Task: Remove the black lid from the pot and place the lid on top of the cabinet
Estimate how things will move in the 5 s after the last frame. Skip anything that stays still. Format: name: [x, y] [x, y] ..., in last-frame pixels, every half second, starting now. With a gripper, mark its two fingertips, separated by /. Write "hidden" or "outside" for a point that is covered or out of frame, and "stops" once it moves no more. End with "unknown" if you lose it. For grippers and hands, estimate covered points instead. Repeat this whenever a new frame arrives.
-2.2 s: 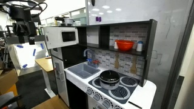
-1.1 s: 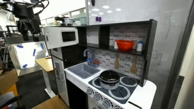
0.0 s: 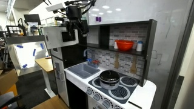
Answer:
black robot gripper: [71, 36]/[85, 37] [85, 45]/[98, 47] [85, 45]/[98, 47] [85, 45]/[98, 47] [85, 45]/[98, 48] [89, 49]/[103, 52] [94, 53]/[107, 57] [98, 58]/[111, 62] [102, 63]/[115, 68] [103, 65]/[116, 70] [104, 67]/[117, 72]

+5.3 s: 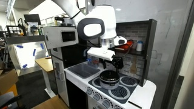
black pot lid: [109, 75] [109, 75] [110, 76] [111, 75] [113, 71] [110, 68] [99, 65] [89, 64] [85, 60] [82, 52] [81, 46]
black robot gripper: [105, 69]/[118, 73] [107, 70]/[115, 73] [109, 72]/[112, 73] [110, 71]/[113, 72] [112, 68]/[115, 69] [109, 64]/[112, 65] [99, 62]/[102, 63] [88, 61]/[91, 61] [84, 57]/[88, 58] [81, 49]/[85, 50] [80, 44]/[84, 44]

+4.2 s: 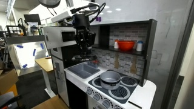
black pot lid: [84, 58] [81, 48] [82, 46] [82, 44] [82, 41] [84, 30] [88, 21] [92, 16] [95, 15] [98, 16] [101, 17]
black robot gripper: [83, 55]/[86, 56] [80, 46]/[84, 46] [81, 43]/[84, 44] [81, 42]/[84, 42] [81, 39]/[84, 39] [82, 28]/[86, 28] [87, 19]/[91, 18] [90, 13]/[94, 13] [93, 12]/[97, 11] [97, 13]/[101, 12] [99, 14]/[103, 13]

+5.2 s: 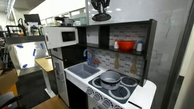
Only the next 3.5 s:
black pot lid: [101, 17] [104, 22] stops
black robot gripper: [100, 14]/[104, 14] [102, 20]/[106, 20] [103, 20]/[107, 20] [100, 14]/[108, 12] [98, 8]/[110, 4] outside outside [72, 65]/[88, 78]

